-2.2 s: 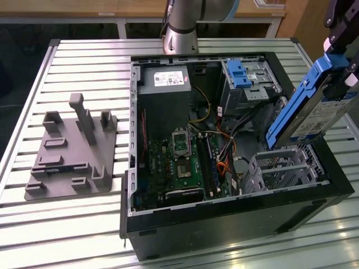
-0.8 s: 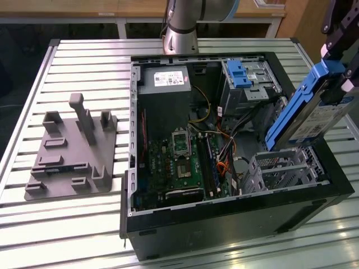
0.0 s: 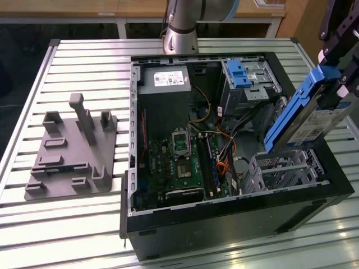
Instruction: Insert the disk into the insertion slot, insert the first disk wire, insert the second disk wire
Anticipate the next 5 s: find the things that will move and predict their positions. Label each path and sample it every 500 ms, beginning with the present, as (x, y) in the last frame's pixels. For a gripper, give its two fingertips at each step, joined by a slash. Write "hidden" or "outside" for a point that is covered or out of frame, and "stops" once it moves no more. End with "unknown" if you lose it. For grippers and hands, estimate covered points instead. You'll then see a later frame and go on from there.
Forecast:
hard drive in blue caddy: (312, 113) (312, 114) (311, 114) (310, 115) (309, 117) (309, 119) (308, 120) (307, 123) (305, 125) (304, 127) (303, 128)
gripper: (313, 77)/(323, 91) (312, 78)/(323, 92) (312, 79)/(322, 92) (311, 80)/(321, 94) (310, 82)/(320, 95) (309, 84)/(319, 98) (308, 86)/(318, 100) (307, 89)/(317, 102) (306, 91)/(316, 104) (305, 93)/(315, 106) (304, 94)/(314, 107)

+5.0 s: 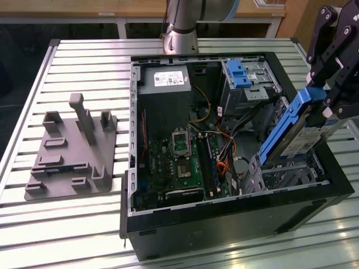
hard drive in blue caddy: (303, 128) (303, 129) (302, 129) (301, 129) (301, 129) (300, 129) (300, 130) (299, 132) (297, 134) (295, 138) (293, 142)
gripper: (304, 94)/(314, 107) (304, 95)/(313, 108) (304, 96)/(313, 109) (302, 95)/(311, 108) (301, 95)/(310, 108) (301, 96)/(310, 109) (301, 97)/(310, 110) (300, 98)/(309, 111) (299, 101)/(308, 114) (297, 105)/(306, 118) (295, 109)/(303, 122)

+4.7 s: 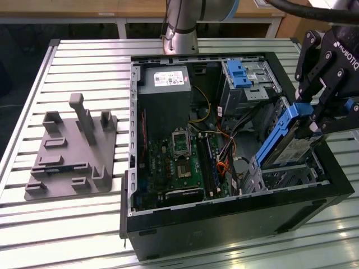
hard drive in blue caddy: (294, 140) (292, 143) (290, 147) (286, 151) (276, 168) (273, 174) stops
gripper: (296, 107)/(305, 120) (294, 111)/(302, 124) (292, 115)/(300, 128) (290, 114)/(302, 131) (289, 112)/(303, 133) (289, 112)/(304, 133) (289, 113)/(304, 133) (289, 113)/(304, 134) (288, 111)/(303, 131) (291, 112)/(307, 132) (292, 113)/(308, 132)

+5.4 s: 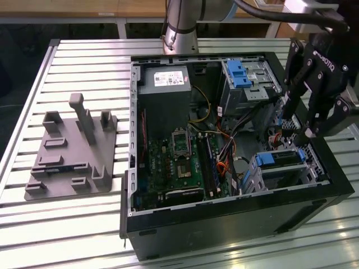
gripper: (288, 108)/(303, 126) (282, 100)/(296, 117) (285, 97)/(299, 113) (291, 96)/(306, 112) (293, 96)/(308, 111) (295, 99)/(307, 112) (296, 103)/(304, 113) (293, 102)/(301, 112) (291, 102)/(299, 112) (292, 105)/(300, 114) (291, 107)/(299, 116)

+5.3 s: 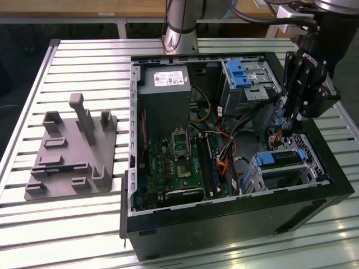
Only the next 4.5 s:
gripper: (290, 108)/(298, 117) (289, 110)/(298, 118) (289, 111)/(298, 120) (289, 114)/(298, 122) (289, 114)/(298, 123) (288, 114)/(297, 122) (290, 116)/(296, 122) stops

